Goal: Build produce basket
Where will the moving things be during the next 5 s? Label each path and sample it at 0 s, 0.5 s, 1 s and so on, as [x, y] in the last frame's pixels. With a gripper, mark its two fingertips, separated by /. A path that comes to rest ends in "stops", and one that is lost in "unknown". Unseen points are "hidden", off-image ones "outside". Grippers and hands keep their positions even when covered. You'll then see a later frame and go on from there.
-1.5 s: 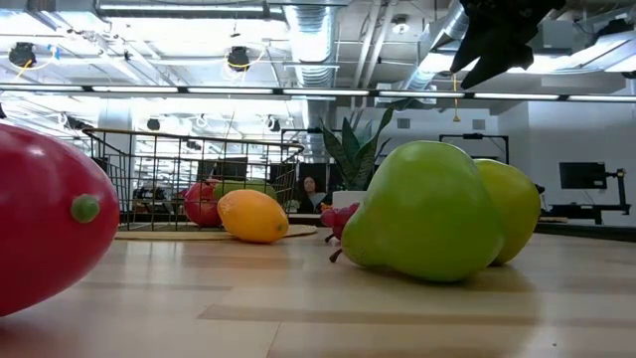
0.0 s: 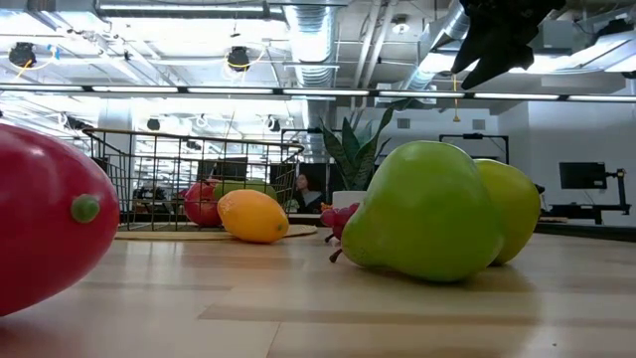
dark red apple: hidden hidden hidden hidden hidden [181, 61] [164, 117] [154, 167] [160, 169] [182, 176] [176, 180]
wire basket: [194, 182] [194, 182] [194, 182] [194, 182] [194, 182] [194, 182] [194, 182] [194, 182] [194, 182] [213, 183] [212, 183]
red pomegranate: [207, 203] [207, 203] [207, 203] [207, 203] [207, 203] [207, 203] [207, 203] [207, 203] [207, 203] [229, 204] [229, 204]
green mango: [244, 201] [244, 201] [244, 201] [244, 201] [244, 201] [244, 201] [244, 201] [244, 201] [244, 201] [265, 201] [265, 201]
robot's left gripper: outside outside outside outside [243, 12]/outside [167, 72]/[190, 69] [155, 124]/[156, 126] [152, 160]/[133, 166] [169, 163]/[140, 165] [195, 168]/[164, 170] [185, 178]/[152, 178]
robot's right gripper: [452, 72]/[464, 88] [452, 72]/[464, 88] [453, 73]/[465, 89] [455, 75]/[467, 90] [455, 75]/[467, 90] [451, 82]/[463, 96] [451, 91]/[463, 103] stops

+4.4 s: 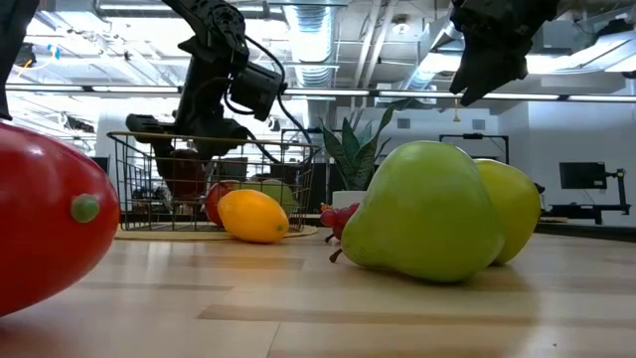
dark red apple: [184, 175] [177, 179] [174, 183] [177, 192] [180, 200] stops
robot's left gripper: [196, 170]/[164, 172] [189, 176]/[156, 176] [190, 178]/[156, 180] [194, 178]/[158, 180] [198, 161]/[166, 166] [231, 110]/[218, 112] [329, 73]/[340, 57] [382, 110]/[405, 97] [413, 116]/[423, 102] [448, 98]/[443, 59] [446, 84]/[465, 14]
robot's right gripper: [451, 92]/[463, 104] [452, 93]/[463, 104] [452, 93]/[463, 104] [456, 96]/[466, 106] [456, 96]/[466, 106] [455, 95]/[466, 106] [483, 103]/[499, 117] [539, 101]/[565, 116] [563, 91]/[591, 110] [566, 90]/[593, 109] [578, 85]/[600, 106]

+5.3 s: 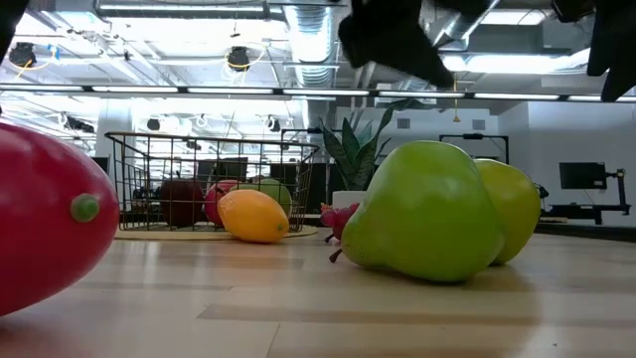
green pear: [425, 213] [425, 213] [425, 213] [391, 213] [362, 212] [357, 171] hidden hidden hidden hidden hidden
robot's left gripper: [449, 82]/[475, 16] [428, 118]/[437, 73] [425, 127]/[427, 89] [422, 198]/[414, 198] [393, 218]/[380, 229] [381, 205]/[380, 205] outside outside outside outside outside
robot's right gripper: [590, 79]/[608, 102] [596, 76]/[611, 100] [596, 76]/[611, 100] [595, 75]/[611, 100] [595, 75]/[611, 99] [595, 75]/[611, 99] [595, 75]/[610, 99] [593, 72]/[607, 98] [590, 72]/[605, 97] [589, 70]/[604, 96] [579, 68]/[595, 95]

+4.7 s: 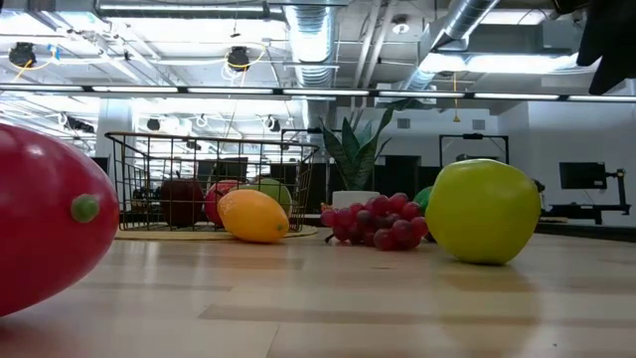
robot's left gripper: outside outside outside outside outside outside outside outside outside outside [171, 45]/[199, 30]
robot's right gripper: [583, 69]/[598, 96] [579, 68]/[595, 95] [580, 69]/[595, 95] [581, 69]/[594, 95] [581, 69]/[595, 95] [581, 69]/[595, 95] [592, 67]/[606, 95] [588, 55]/[604, 89] [599, 53]/[615, 88] [588, 55]/[603, 88] [586, 55]/[598, 88]

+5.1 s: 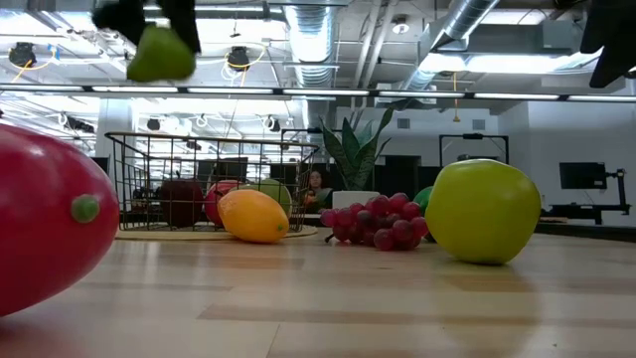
dark red apple: [181, 202] [181, 202] [181, 202] [180, 201] [177, 198] [171, 199] [166, 200] stops
green pear: [162, 56] [177, 120] [176, 155] [173, 177] [167, 191] [168, 202] stops
robot's left gripper: [169, 70]/[196, 57] [191, 119]/[210, 115] [185, 163]/[201, 167] [186, 183]/[199, 189] [182, 186]/[197, 193] [186, 178]/[204, 185] [216, 129]/[235, 124] [324, 51]/outside [426, 104]/[486, 34] [436, 184]/[512, 141] [418, 191]/[491, 158]
robot's right gripper: [586, 55]/[598, 88] [585, 54]/[599, 88] [585, 54]/[599, 88] [585, 55]/[599, 88] [587, 55]/[599, 88] [588, 55]/[600, 88] [588, 53]/[600, 87] [629, 39]/outside outside outside outside

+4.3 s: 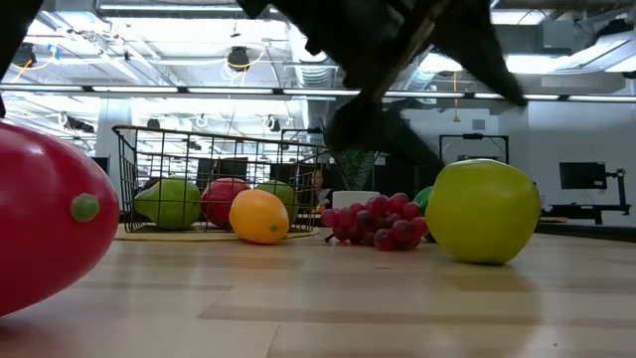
yellow-green apple: [483, 212] [482, 211] [480, 211] [474, 211] [457, 212] [470, 211] [477, 213] [480, 214] [466, 212] [456, 212] [453, 211]
robot's left gripper: [446, 164]/[522, 107] [419, 188]/[490, 159] [421, 194]/[495, 156] [413, 203]/[488, 165] [401, 209]/[472, 179] [422, 195]/[497, 157] [434, 172]/[502, 147] [433, 212]/[503, 204] [435, 210]/[505, 202] [426, 222]/[494, 217] [404, 241]/[452, 249]
robot's right gripper: outside outside [607, 98]/[608, 130] [536, 179]/[537, 193] [489, 178]/[487, 188] [522, 86]/[511, 119] outside/[558, 38] [579, 120]/[570, 139] [547, 206]/[544, 200] [497, 199]/[491, 195] [516, 79]/[507, 106]

